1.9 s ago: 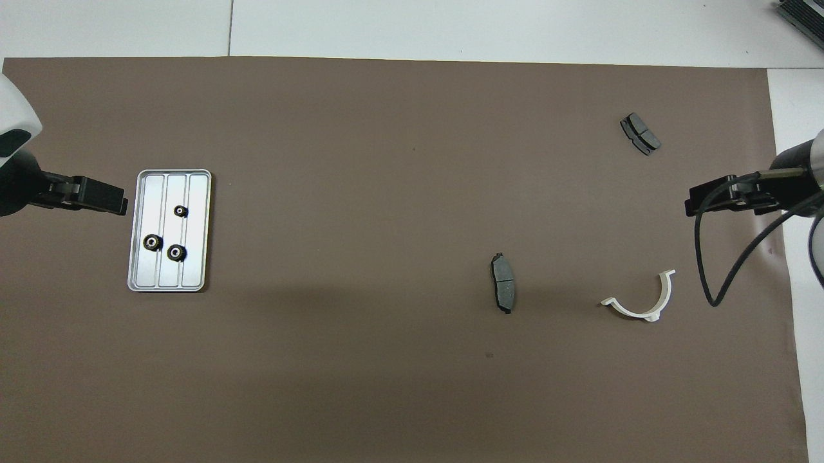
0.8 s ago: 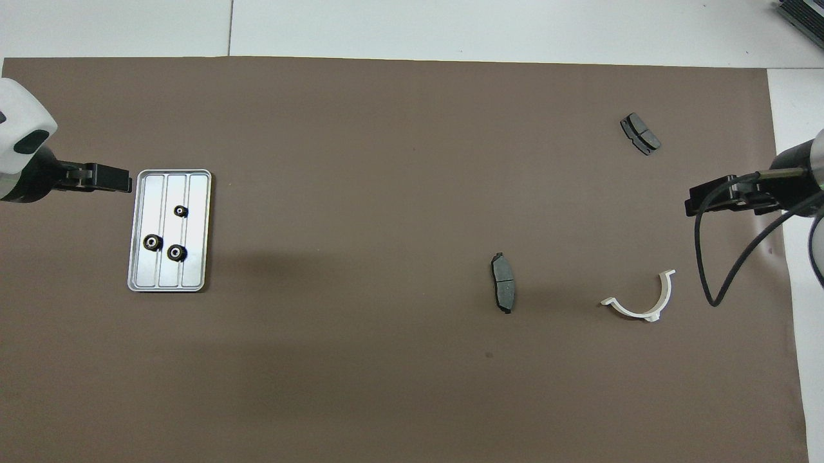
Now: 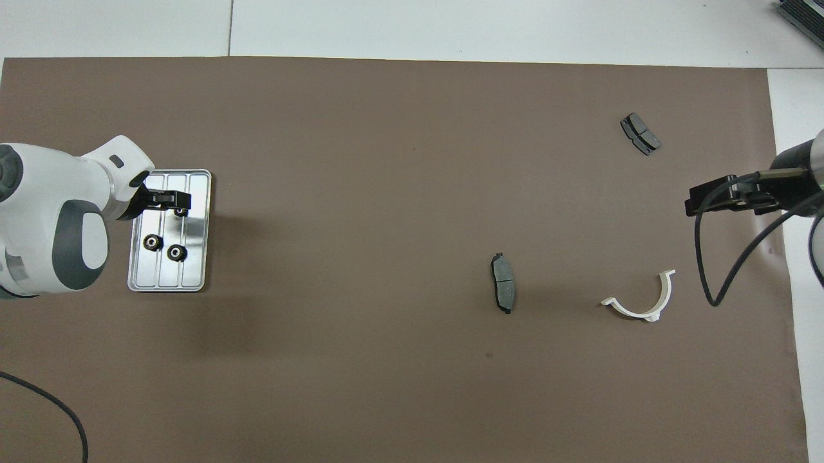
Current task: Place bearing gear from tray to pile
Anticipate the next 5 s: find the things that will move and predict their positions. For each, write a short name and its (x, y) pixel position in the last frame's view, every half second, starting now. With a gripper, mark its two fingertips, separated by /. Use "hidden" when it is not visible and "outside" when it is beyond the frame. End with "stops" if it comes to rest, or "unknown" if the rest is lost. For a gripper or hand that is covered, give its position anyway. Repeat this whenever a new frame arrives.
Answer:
small black bearing gear: (180, 211) (180, 211) (180, 211) (179, 205) (231, 185) hidden hidden hidden (397, 216) (397, 216) hidden
robot's left gripper: (187, 204)/(147, 204) (190, 207)/(168, 207) (189, 209)/(172, 209) (186, 208)/(175, 208) (211, 180)/(199, 181) (360, 205)/(349, 208) (408, 212)/(397, 214) (410, 211)/(389, 216) (384, 192)/(341, 206) (243, 172)/(194, 192) (148, 197)/(102, 221)
robot's right gripper: (754, 208)/(689, 209) (754, 208)/(689, 209) (754, 208)/(689, 209) (754, 208)/(690, 209) (764, 209)/(700, 209) (757, 206)/(693, 203) (683, 165)/(623, 164) (584, 161)/(529, 162) (534, 164)/(480, 163) (454, 177)/(403, 178) (429, 186)/(384, 188)

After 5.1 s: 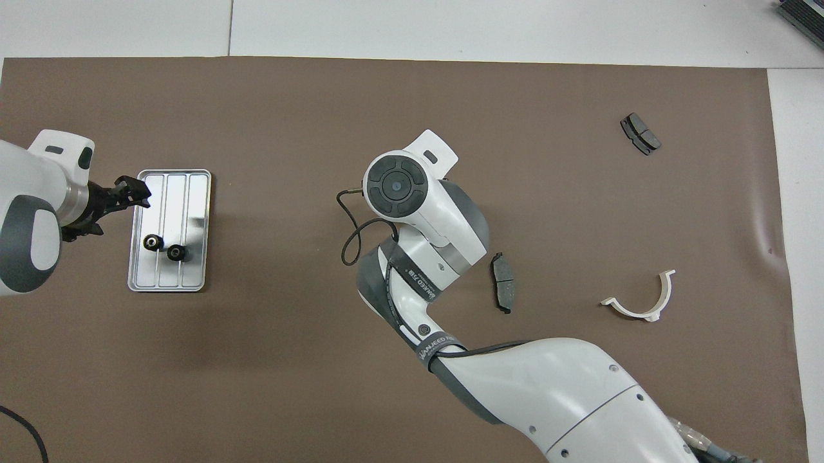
large black bearing gear: (152, 242) (152, 242) (152, 242) (152, 242) (155, 236) (166, 210) hidden hidden hidden (391, 219) (391, 219)
robot's left gripper: (145, 204)/(102, 229) (155, 225)/(135, 244) (161, 233)/(142, 252) (161, 238)/(147, 251) (160, 237)/(148, 250) (193, 195)/(177, 204) (346, 208)/(330, 215) (397, 218)/(382, 224) (406, 212)/(377, 224) (340, 183)/(299, 208) (195, 184)/(149, 212)
robot's right gripper: (431, 187)/(386, 189) (426, 203)/(387, 204) (415, 211)/(389, 212) (409, 214)/(394, 215) (414, 205)/(403, 206) (525, 149)/(513, 149) (617, 159)/(606, 160) (642, 192)/(630, 193) (649, 190)/(610, 194) (558, 164)/(512, 164) (450, 190)/(404, 191)

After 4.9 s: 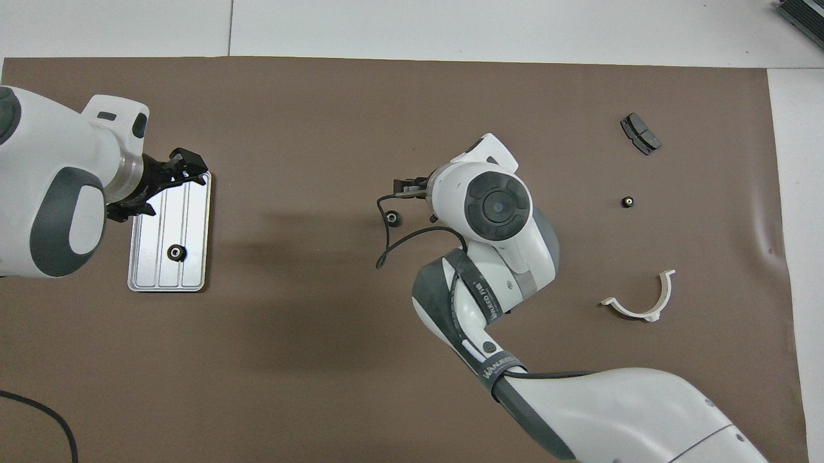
large black bearing gear: (391, 219) hidden hidden hidden hidden hidden hidden hidden hidden hidden (632, 176)
large black bearing gear: (176, 252) (176, 252) (176, 252) (176, 252) (179, 221) (246, 193) hidden hidden hidden (407, 210) (407, 210)
robot's left gripper: (203, 180)/(158, 208) (179, 219)/(139, 246) (186, 244)/(163, 260) (185, 248)/(171, 258) (184, 221)/(168, 229) (286, 188)/(268, 195) (400, 199)/(385, 207) (414, 203)/(400, 210) (423, 203)/(395, 216) (392, 182)/(352, 201) (294, 165)/(248, 181)
robot's right gripper: (460, 185)/(413, 185) (415, 216)/(371, 219) (408, 218)/(379, 221) (402, 218)/(386, 219) (439, 195)/(423, 196) (547, 152)/(530, 153) (632, 152)/(615, 155) (645, 169)/(628, 171) (652, 171)/(624, 175) (619, 150)/(573, 153) (490, 158)/(445, 159)

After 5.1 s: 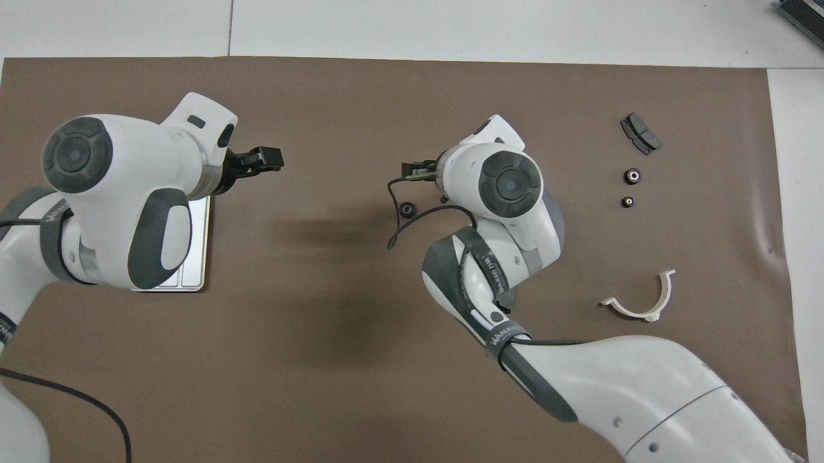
large black bearing gear: (407, 210) hidden hidden hidden hidden hidden hidden (588, 159) stops
robot's left gripper: (279, 165)/(232, 180) (181, 180)/(132, 184) (108, 198)/(52, 193) (136, 222)/(75, 214) (109, 212)/(41, 206) (116, 213)/(51, 208) (101, 205)/(31, 199) (98, 212)/(30, 208) stops
robot's right gripper: (467, 166)/(421, 168) (419, 198)/(376, 202) (422, 203)/(390, 206) (417, 203)/(400, 204) (426, 197)/(411, 198) (514, 157)/(498, 158) (580, 153)/(564, 155) (601, 152)/(580, 155) (647, 155)/(599, 160) (686, 166)/(631, 167) (717, 192)/(652, 193)

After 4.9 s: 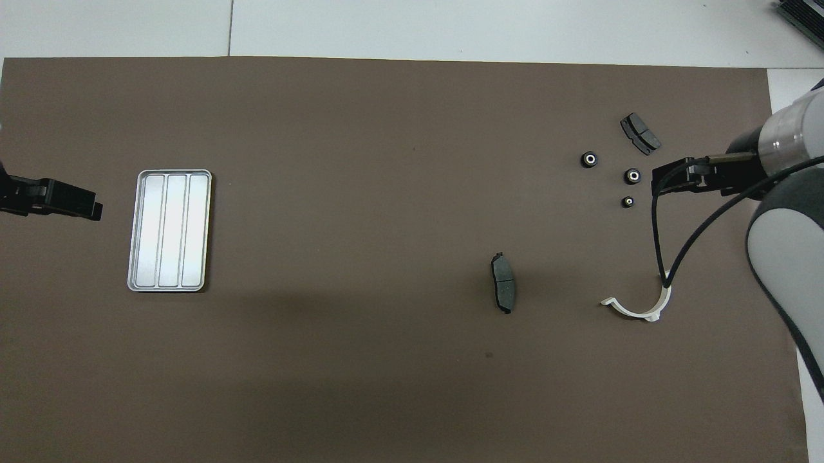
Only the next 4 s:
robot's right gripper: (719, 189)/(655, 190) (704, 201)/(635, 201) (740, 198)/(671, 195) (756, 198)/(688, 193) (745, 199)/(678, 194) (747, 199)/(680, 193) (749, 199)/(681, 193) (758, 199)/(691, 192) (761, 199)/(694, 192)

